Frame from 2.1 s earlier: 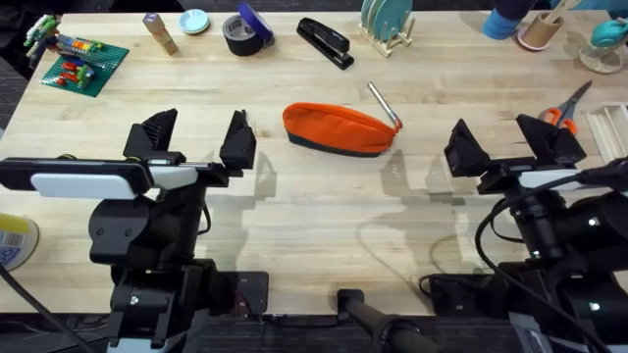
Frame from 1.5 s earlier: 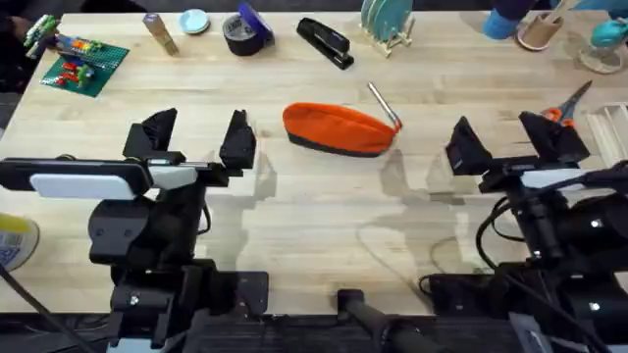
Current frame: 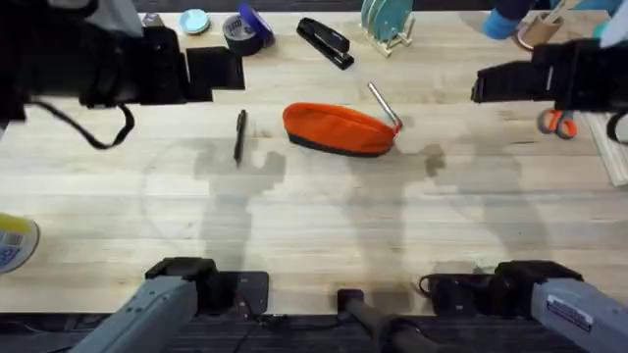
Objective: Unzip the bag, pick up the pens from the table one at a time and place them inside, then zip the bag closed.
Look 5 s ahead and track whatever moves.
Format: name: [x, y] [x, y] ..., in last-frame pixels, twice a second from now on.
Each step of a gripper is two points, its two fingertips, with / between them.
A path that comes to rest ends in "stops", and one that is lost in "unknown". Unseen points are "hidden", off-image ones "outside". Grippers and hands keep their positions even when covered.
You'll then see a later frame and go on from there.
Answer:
robot's left gripper: [163, 83]/[226, 79] [179, 90]/[236, 86] [179, 87]/[236, 85] [187, 75]/[242, 85] [217, 41]/[259, 79] [273, 28]/[291, 77] [290, 13]/[301, 64] [294, 49]/[299, 95] [294, 77]/[294, 117] [301, 93]/[300, 126] [302, 106]/[302, 106]
robot's right gripper: [479, 93]/[536, 94] [465, 93]/[518, 95] stops

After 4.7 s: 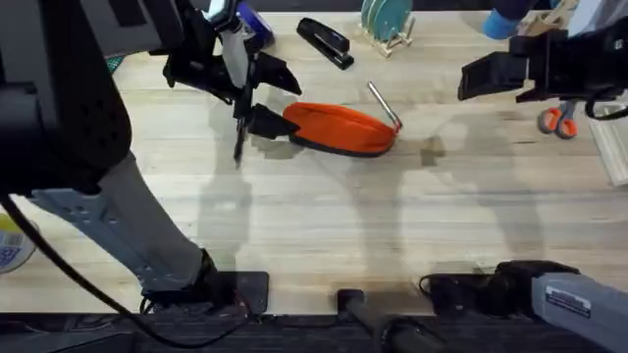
robot's left gripper: [301, 93]/[301, 123] [302, 106]/[302, 106] stops
robot's right gripper: [464, 93]/[517, 95] [464, 93]/[517, 95] [466, 87]/[515, 108] [468, 102]/[515, 136] [462, 108]/[511, 137] [456, 113]/[506, 134] [432, 120]/[472, 142] [418, 120]/[453, 143] [404, 113]/[432, 136] [387, 115]/[411, 136] [385, 115]/[406, 140]

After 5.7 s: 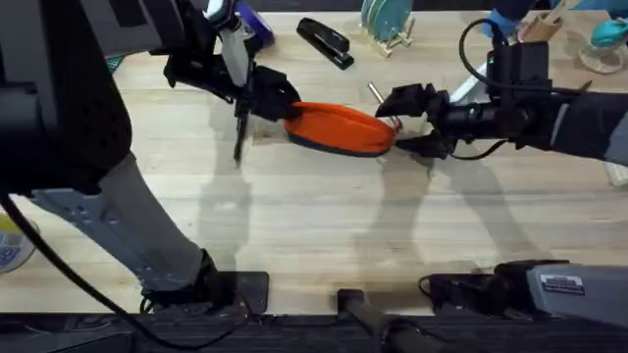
robot's right gripper: [380, 114]/[398, 140] [386, 122]/[395, 134] [391, 128]/[391, 128] [393, 127]/[393, 127] [397, 120]/[397, 120] [389, 112]/[389, 112] [379, 103]/[379, 103] [362, 96]/[362, 96] [342, 94]/[343, 94] [327, 91]/[327, 91] [315, 83]/[315, 83]

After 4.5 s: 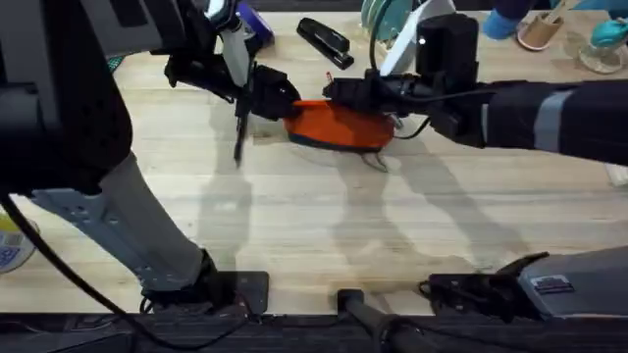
robot's left gripper: [303, 105]/[303, 105] [303, 105]/[303, 105] [303, 105]/[303, 105] [303, 104]/[303, 104] [303, 104]/[303, 104] [303, 104]/[303, 104] [304, 105]/[304, 105] [304, 104]/[304, 104] [304, 104]/[304, 104] [303, 103]/[303, 103] [300, 81]/[300, 117]
robot's right gripper: [327, 91]/[327, 91] [315, 83]/[315, 83] [309, 83]/[309, 83] [305, 80]/[305, 80] [301, 79]/[301, 79] [301, 79]/[301, 79] [283, 68]/[312, 77] [284, 68]/[317, 75] [305, 66]/[341, 73] [321, 68]/[365, 69] [343, 54]/[393, 50]

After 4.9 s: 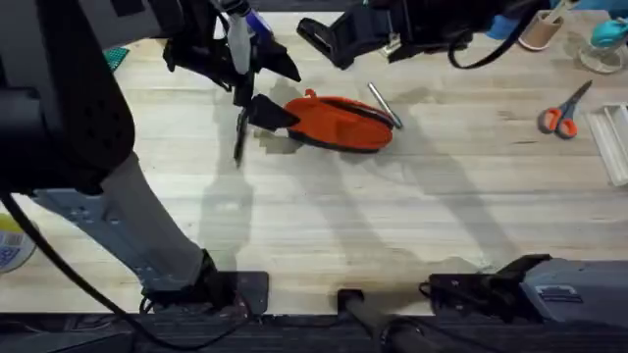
robot's left gripper: [301, 80]/[301, 115] [292, 68]/[293, 106] outside/[291, 38] [261, 9]/[291, 35] [242, 23]/[278, 46] [243, 55]/[280, 76] [239, 59]/[277, 82] [238, 58]/[276, 82] [227, 60]/[267, 85] stops
robot's right gripper: [340, 58]/[389, 55] [351, 62]/[402, 56] [371, 71]/[425, 61] [401, 105]/[452, 78] [405, 107]/[454, 74] [419, 105]/[447, 84] [439, 88]/[440, 88] [448, 66]/[448, 66] [404, 95]/[405, 95] [393, 112]/[393, 112] [379, 115]/[379, 115]

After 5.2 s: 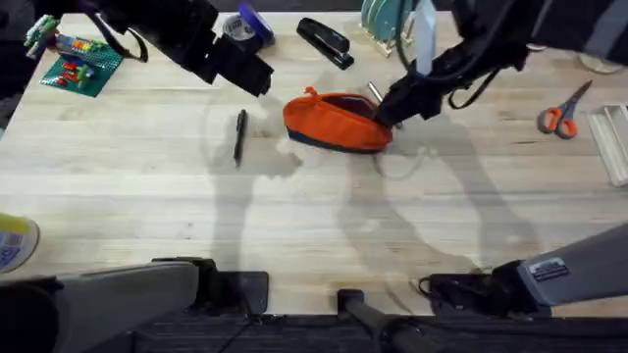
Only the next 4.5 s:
robot's left gripper: [224, 56]/[265, 83] [224, 57]/[264, 83] [224, 57]/[264, 83] [223, 57]/[264, 83] [223, 57]/[264, 83] [223, 57]/[264, 83] [223, 57]/[264, 83] [202, 66]/[251, 82] [194, 92]/[245, 97] [209, 100]/[255, 104]
robot's right gripper: [373, 116]/[373, 116] [364, 126]/[364, 126] [358, 140]/[368, 114] [358, 140]/[368, 113] [358, 118]/[373, 91] [385, 75]/[415, 44] [415, 66]/[455, 33] [421, 65]/[464, 32] [422, 66]/[465, 33] [433, 85]/[472, 62]

